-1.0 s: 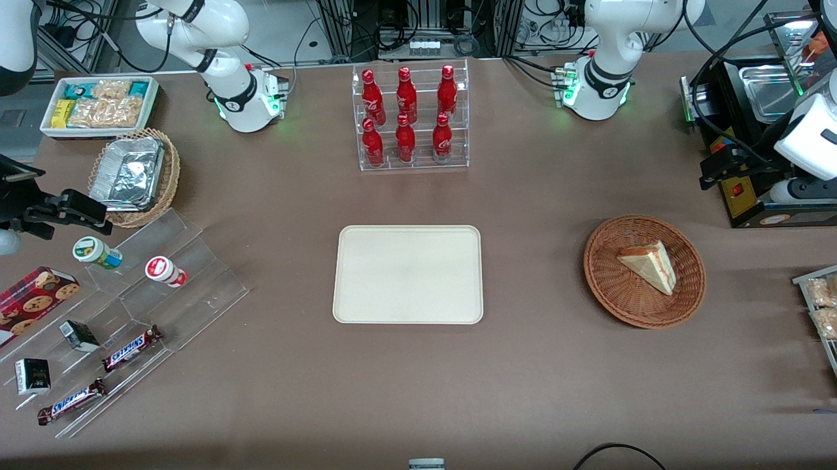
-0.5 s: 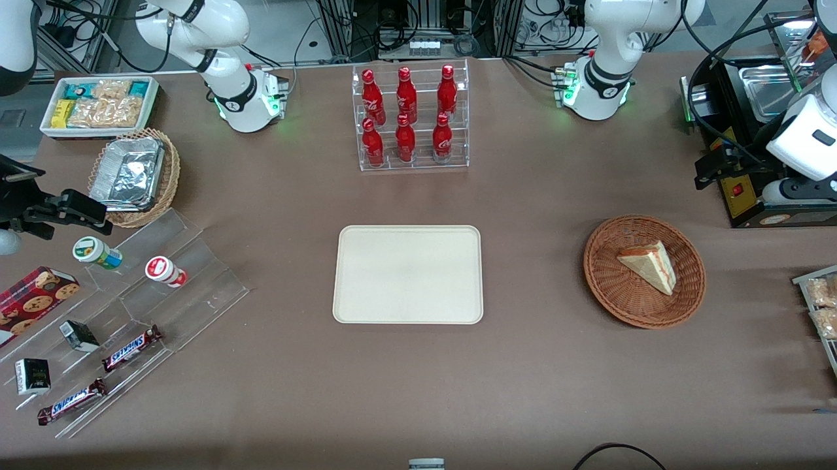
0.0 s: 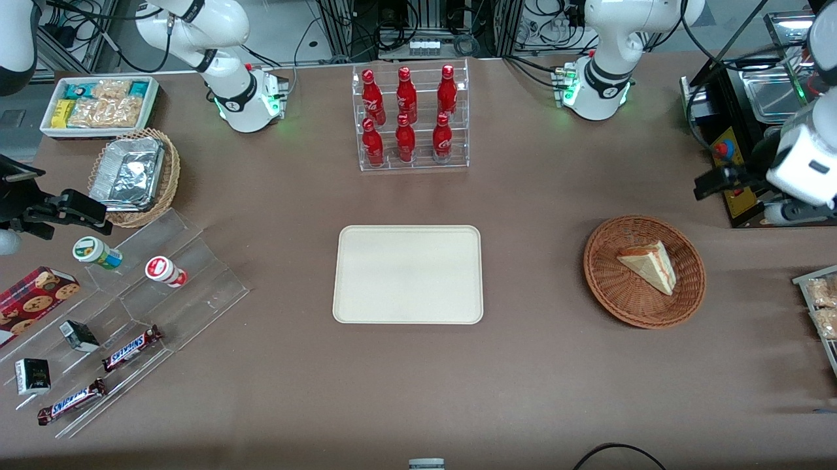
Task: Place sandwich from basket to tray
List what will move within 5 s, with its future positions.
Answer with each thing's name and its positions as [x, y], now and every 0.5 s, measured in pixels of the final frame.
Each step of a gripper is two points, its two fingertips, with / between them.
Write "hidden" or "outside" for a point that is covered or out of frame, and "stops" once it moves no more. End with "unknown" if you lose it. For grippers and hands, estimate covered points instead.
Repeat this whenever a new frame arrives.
triangular sandwich: [650, 265] [650, 265] [650, 265] [650, 265] [650, 266] [650, 266] [627, 268] [565, 273] [502, 277] [458, 281] [453, 282]
gripper: [699, 194]/[749, 186] [677, 243]/[715, 224] [675, 257]/[700, 228] [659, 268]/[677, 239] [650, 272]/[666, 243] [642, 273]/[653, 253] [639, 266]/[646, 256] [600, 264]/[611, 259] [507, 264]/[518, 262] [455, 267]/[464, 266] [442, 277]/[451, 276]

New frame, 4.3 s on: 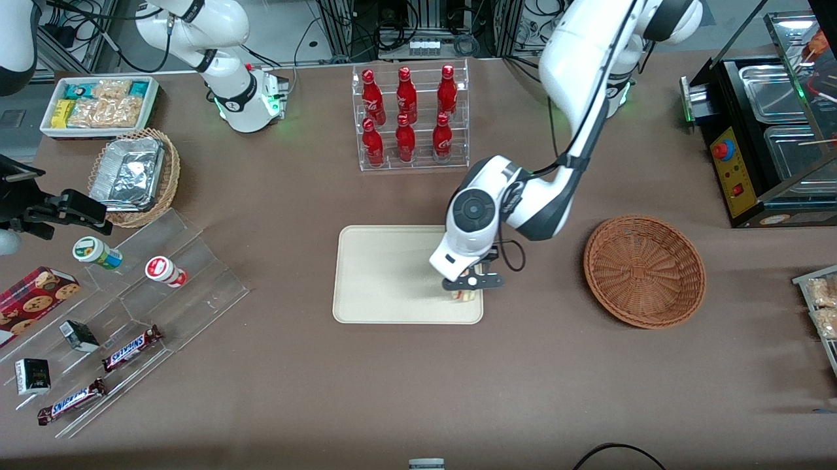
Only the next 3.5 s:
gripper: [462, 264]/[471, 264] [444, 275]/[452, 274] [438, 278]/[454, 275] [447, 272]/[485, 263] [546, 259]/[587, 246] [634, 214]/[682, 206] [692, 183]/[744, 180] [700, 183]/[754, 180]

